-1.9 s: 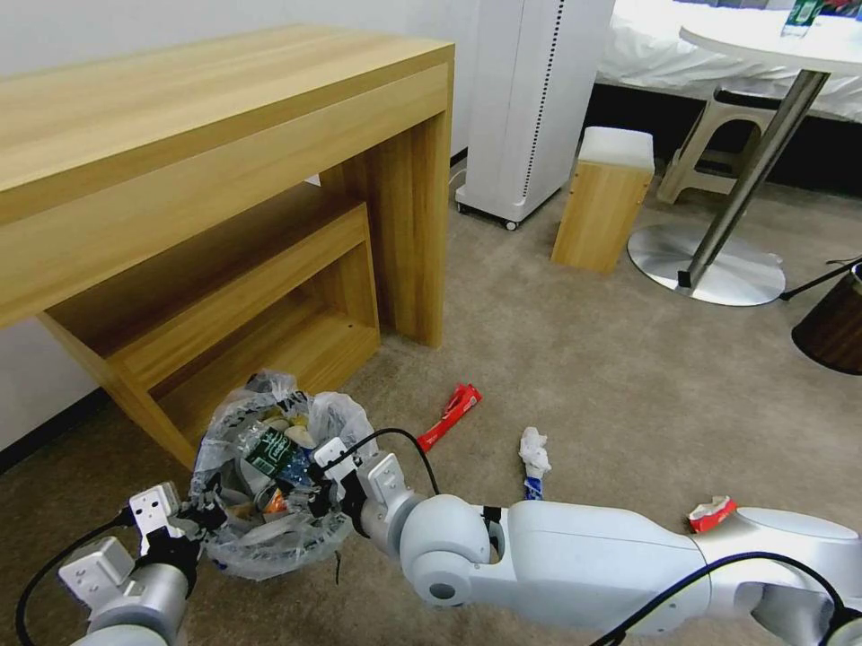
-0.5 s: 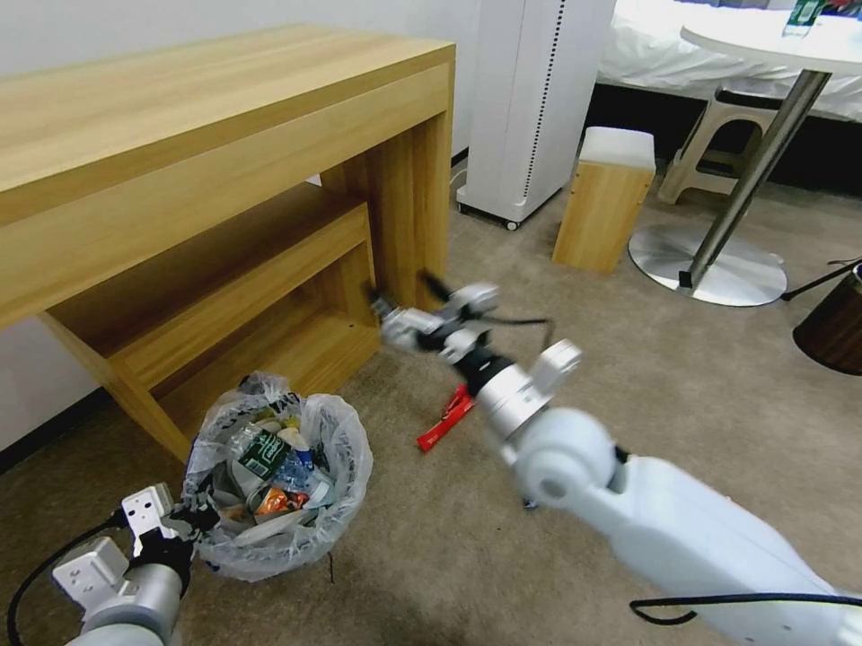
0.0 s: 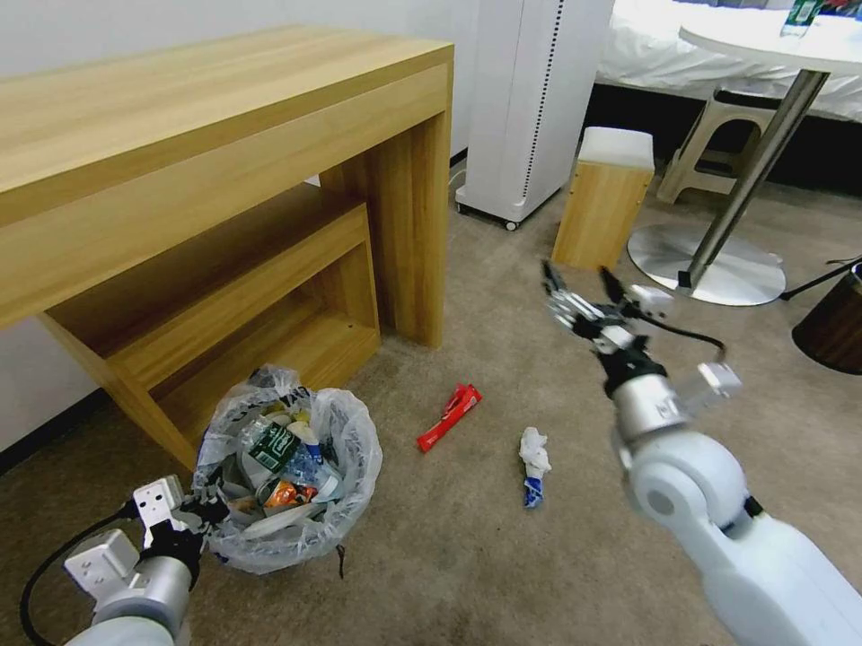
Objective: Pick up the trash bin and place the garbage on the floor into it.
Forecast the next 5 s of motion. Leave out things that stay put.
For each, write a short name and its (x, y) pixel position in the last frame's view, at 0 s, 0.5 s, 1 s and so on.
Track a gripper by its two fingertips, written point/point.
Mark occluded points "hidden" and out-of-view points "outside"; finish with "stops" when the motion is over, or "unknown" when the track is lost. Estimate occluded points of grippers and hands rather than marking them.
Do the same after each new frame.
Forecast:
trash bin with plastic liner: (287, 470) (295, 471) (294, 471) (287, 467) (279, 470) (271, 472) (264, 473) (248, 478) (240, 481) stops
white and blue crumpled wrapper: (535, 466) (531, 464) (494, 455) (467, 452) (467, 452) (467, 455) (467, 470) (469, 478) (469, 478) (469, 481) (470, 496)
long red wrapper: (450, 417) (446, 417) (408, 419) (384, 419) (384, 419) (383, 422) (380, 435) (379, 444) (379, 444) (378, 447) (376, 461)
plastic bottle with green label: (287, 455) (295, 455) (292, 455) (285, 452) (279, 454) (271, 455) (264, 456) (248, 462) stops
robot's left gripper: (222, 472)/(222, 472) (227, 471)/(227, 471) (227, 471)/(228, 471) (220, 469)/(220, 468) (210, 471)/(210, 471) (203, 475)/(203, 474) (197, 474)/(197, 474) (178, 480)/(179, 480) stops
robot's right gripper: (614, 274)/(556, 268) (662, 313)/(596, 304) (672, 330)/(605, 321) (662, 330)/(597, 321) (635, 331)/(572, 324) (618, 332)/(555, 328) (611, 330)/(549, 327) (604, 329)/(543, 327) (601, 332)/(541, 329) (600, 338)/(539, 334) (601, 340)/(541, 336)

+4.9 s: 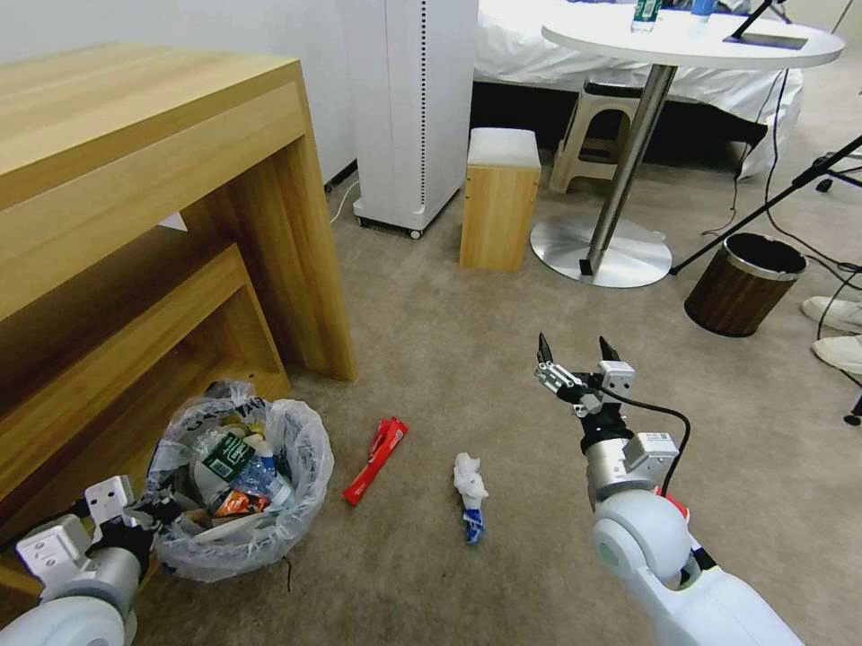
white and blue crumpled wrapper: (470, 495) (470, 499) (470, 501) (470, 501) (471, 500) (475, 493) (463, 452) (354, 361) (272, 392) (205, 451) (232, 472)
plastic bottle with green label: (241, 464) (244, 464) (245, 463) (244, 460) (243, 459) (242, 460) (244, 459) (251, 455) (252, 451) stops
robot's right gripper: (602, 339)/(542, 335) (554, 419)/(503, 409) (500, 478)/(453, 478) (484, 496)/(439, 503) (497, 503)/(458, 510) (492, 504)/(478, 507) (480, 437)/(480, 437) (371, 356)/(370, 357) (298, 411)/(297, 412) (241, 466)/(240, 467) (264, 475)/(260, 479)

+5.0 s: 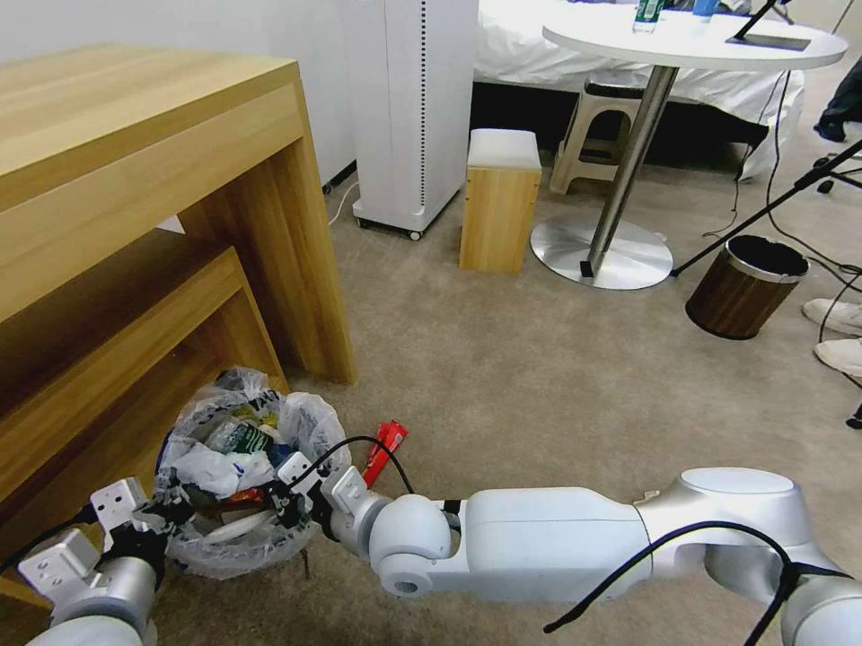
robot's right gripper: (264, 475)/(260, 479) (282, 454)/(249, 486) (292, 444)/(239, 497) (287, 435)/(235, 488) (328, 351)/(271, 381) (396, 287)/(341, 302) (498, 272)/(447, 273) (517, 352)/(473, 339) (458, 392)/(419, 372) (424, 429)/(383, 414) (429, 448)/(387, 439)

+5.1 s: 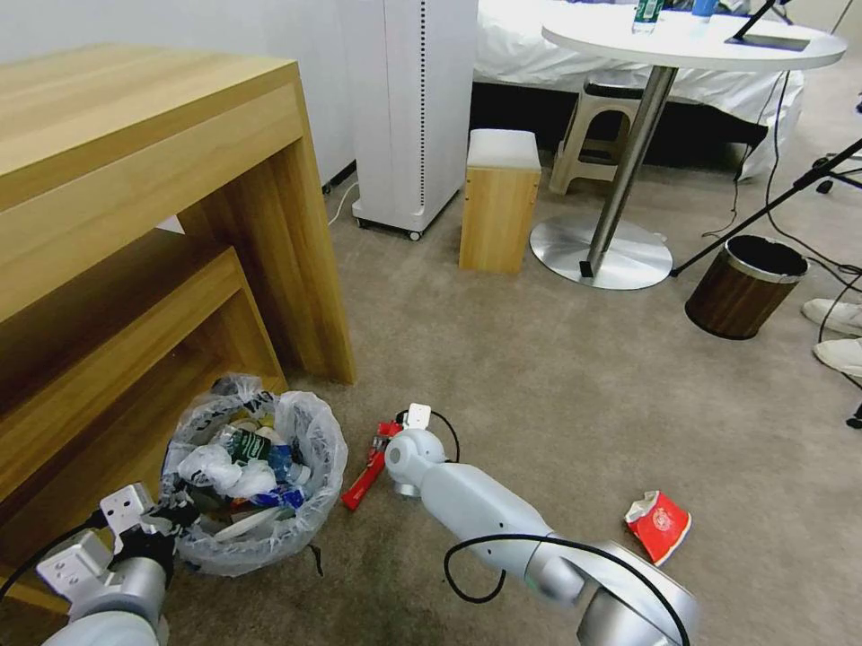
trash bin with plastic liner: (255, 476) (257, 475) (260, 473) (264, 472) (268, 471) (269, 472) (268, 474) stops
white and blue crumpled wrapper: (240, 479) (241, 477) (243, 476) (247, 475) (252, 475) (253, 476) stops
plastic bottle with green label: (260, 454) (263, 452) (266, 451) (269, 450) (273, 449) (274, 450) stops
robot's left gripper: (187, 482)/(188, 482) (187, 483)/(187, 482) (190, 481)/(190, 481) (197, 478)/(198, 478) (201, 476)/(201, 476) (202, 477)/(203, 477) stops
robot's right gripper: (422, 447)/(380, 440) (425, 446)/(384, 444) (417, 441)/(375, 442) (434, 437)/(394, 439) (414, 424)/(375, 429) (398, 449)/(358, 445) (401, 455)/(361, 450) (411, 459)/(372, 451) (424, 446)/(385, 439) (433, 428)/(395, 419) (412, 443)/(374, 439)

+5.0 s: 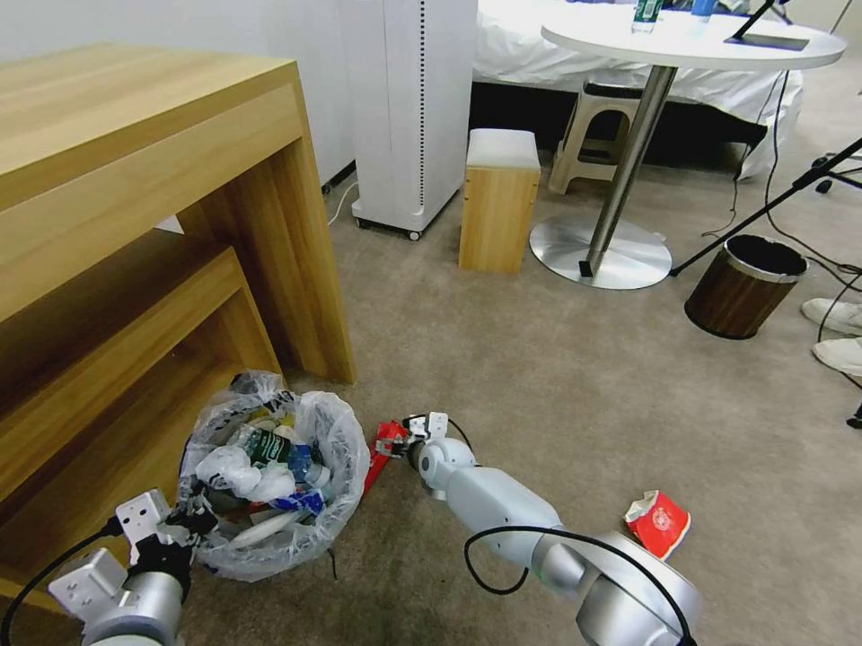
long red wrapper: (379, 462) (376, 463) (379, 463) (383, 461) (385, 460) (386, 457) (387, 450) (388, 443) (396, 405) (405, 368) (374, 382)
robot's right gripper: (412, 443)/(374, 439) (403, 454)/(364, 448) (407, 467)/(368, 462) (408, 463)/(378, 461) (397, 462)/(388, 462) (389, 459)/(389, 459) (362, 444)/(362, 444) (398, 440)/(398, 440) (424, 406)/(424, 406) (424, 369)/(424, 369) (331, 365)/(331, 365)

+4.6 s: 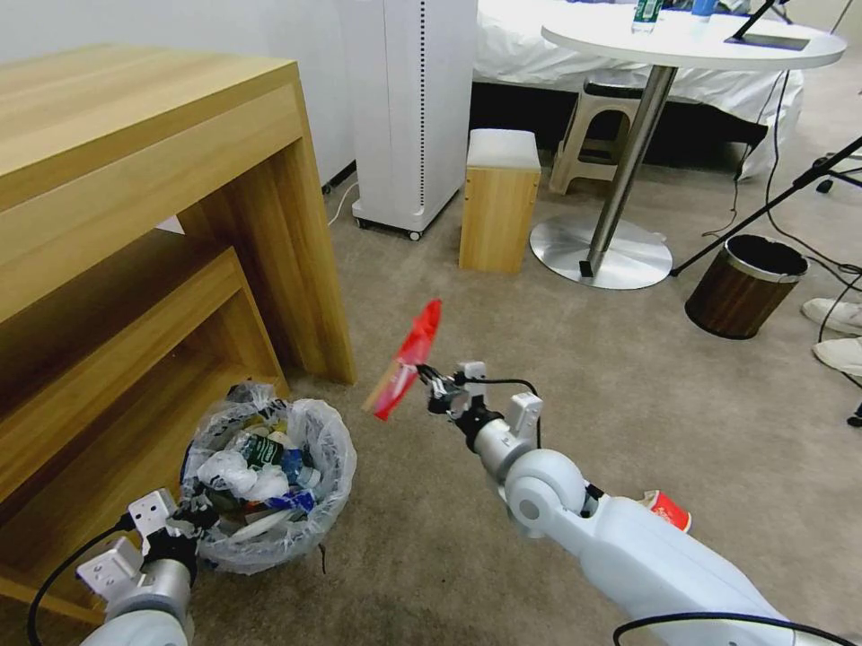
long red wrapper: (407, 361) (365, 387) (324, 414) (283, 440) (288, 439) (280, 434) (288, 436) (296, 443) (301, 442) (306, 440) (310, 439)
plastic bottle with green label: (272, 458) (270, 456) (268, 455) (267, 454) (265, 452) (263, 453) (262, 454) (259, 455) (259, 452) stops
robot's left gripper: (206, 484)/(206, 484) (205, 481)/(205, 480) (204, 482)/(204, 482) (203, 482)/(203, 481) (203, 481)/(203, 481) (201, 481)/(201, 481) (199, 482)/(199, 482) (197, 483)/(197, 483) (195, 481)/(196, 481) (192, 477)/(192, 477) (194, 470)/(194, 470)
robot's right gripper: (412, 360)/(411, 360) (319, 370)/(319, 370) (282, 409)/(282, 409) (291, 443)/(290, 443) (303, 439)/(302, 440) (310, 425)/(280, 445) (314, 415)/(257, 453) (301, 380)/(240, 417) (389, 271)/(331, 284) (532, 219)/(477, 216) (649, 261)/(588, 252)

